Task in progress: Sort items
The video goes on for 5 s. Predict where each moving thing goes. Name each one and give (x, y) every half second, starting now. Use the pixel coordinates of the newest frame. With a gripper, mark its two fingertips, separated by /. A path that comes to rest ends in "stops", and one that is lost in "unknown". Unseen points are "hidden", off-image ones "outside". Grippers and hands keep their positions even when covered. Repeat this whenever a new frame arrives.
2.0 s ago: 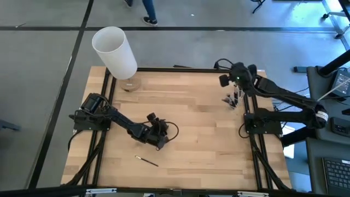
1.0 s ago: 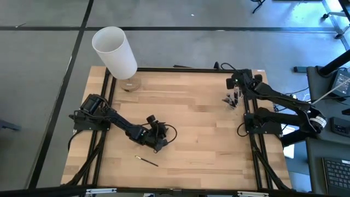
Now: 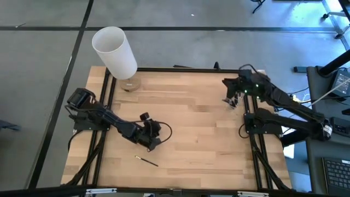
thin black makeup brush: (147, 161) (147, 161) (147, 161) (147, 161) (147, 161) (147, 161) (147, 161) (153, 154) (162, 144) (170, 135) (173, 131)
robot's left gripper: (159, 122)/(161, 126) (164, 123)/(166, 127) (166, 125)/(168, 129) (152, 144)/(152, 148) (143, 154)/(143, 159) (144, 155)/(143, 160) (141, 158)/(140, 160) (145, 152)/(145, 153) (164, 137)/(163, 137) (171, 127)/(171, 127) (171, 127)/(171, 127)
robot's right gripper: (222, 81)/(223, 80) (210, 96)/(210, 93) (209, 94)/(210, 92) (207, 93)/(207, 91) (208, 91)/(208, 89) (205, 92)/(206, 90) (205, 92)/(206, 90) (205, 92)/(206, 90) (194, 107)/(194, 106) (178, 125)/(178, 123) (174, 131)/(173, 129)

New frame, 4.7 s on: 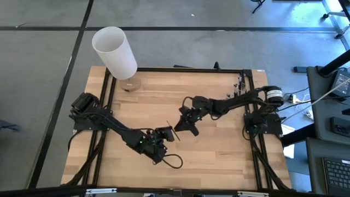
thin black makeup brush: (173, 131) (172, 130) (172, 129) (172, 127) (171, 125) (171, 125) (172, 124) (172, 124) (174, 124) (181, 123) (188, 122)
robot's left gripper: (171, 127)/(171, 127) (171, 126)/(171, 126) (172, 125)/(171, 125) (172, 122)/(171, 122) (171, 120)/(170, 122) (164, 116)/(163, 121) (158, 120)/(160, 126) (142, 120)/(145, 123) stops
robot's right gripper: (175, 130)/(174, 128) (173, 130)/(172, 128) (172, 128)/(171, 126) (172, 127)/(172, 127) (171, 124)/(171, 124) (172, 118)/(172, 118) (179, 112)/(179, 111) (172, 112)/(175, 110) (169, 119)/(172, 117) (180, 121)/(180, 120) (184, 122)/(184, 122)

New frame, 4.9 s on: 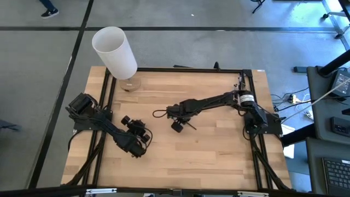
thin black makeup brush: (187, 123) (192, 118) (197, 113) (200, 116) (198, 122) (198, 124) (198, 125) (198, 124) (198, 121) hidden hidden
robot's right gripper: (185, 122)/(185, 122) (180, 119)/(181, 118) (187, 105)/(188, 105) (210, 96)/(211, 95) (206, 106)/(206, 106) (193, 124)/(194, 121) (193, 126)/(193, 124) (195, 127)/(195, 127) (193, 123)/(193, 123) (210, 94)/(210, 93) (240, 74)/(241, 74)

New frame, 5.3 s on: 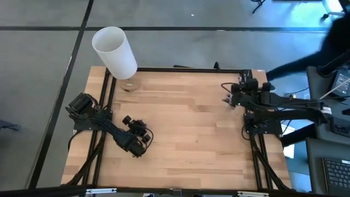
robot's left gripper: (143, 121)/(146, 124) (143, 119)/(146, 123) (142, 120)/(146, 124) (142, 120)/(146, 124) (143, 120)/(146, 123) (155, 120)/(158, 124) (165, 108)/(168, 113) (155, 102)/(157, 107) (142, 103)/(143, 108) (138, 103)/(139, 108) (139, 105)/(140, 111)
robot's right gripper: (247, 77)/(248, 77) (242, 76)/(243, 76) (242, 78)/(242, 78) (238, 79)/(242, 79) (219, 79)/(223, 77) (197, 101)/(197, 100) (186, 117)/(186, 116) (203, 118)/(203, 118) (214, 114)/(214, 114) (221, 113)/(220, 112) (224, 112)/(224, 112)

